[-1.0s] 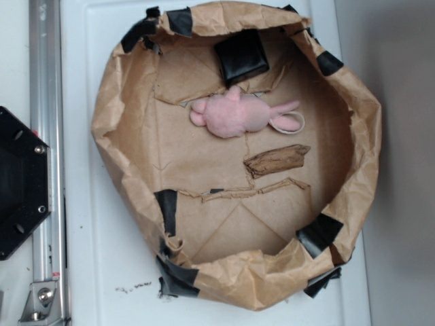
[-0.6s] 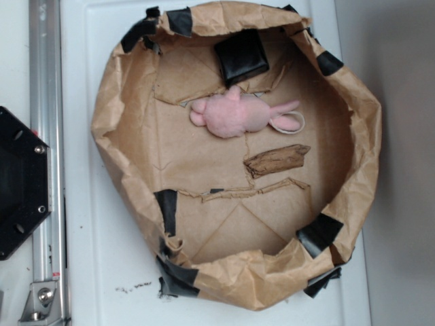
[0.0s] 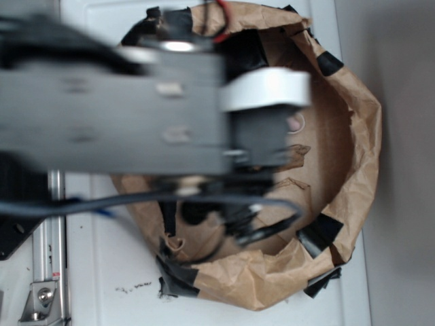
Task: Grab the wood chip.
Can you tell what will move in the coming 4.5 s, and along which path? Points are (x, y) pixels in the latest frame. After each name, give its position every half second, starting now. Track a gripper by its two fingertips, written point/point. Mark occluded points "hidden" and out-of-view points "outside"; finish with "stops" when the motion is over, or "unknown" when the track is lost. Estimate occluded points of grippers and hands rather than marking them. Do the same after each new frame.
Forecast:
pink plush bunny: (241, 113) (241, 113) (241, 113) (220, 132) (209, 143) (205, 145) (201, 147) (198, 149) (203, 149) hidden
brown wood chip: (277, 160) (277, 160) (277, 160) (277, 160) (277, 160) (277, 162) (277, 163) (275, 165) (266, 167) hidden
black robot gripper: (221, 163)/(221, 92) (283, 134)/(282, 71) (289, 139)/(280, 85) (265, 162)/(253, 110) (251, 166)/(238, 119) (265, 160)/(251, 113) (278, 153)/(263, 108) (285, 149)/(270, 105) (269, 155)/(254, 114) (263, 167)/(260, 138)

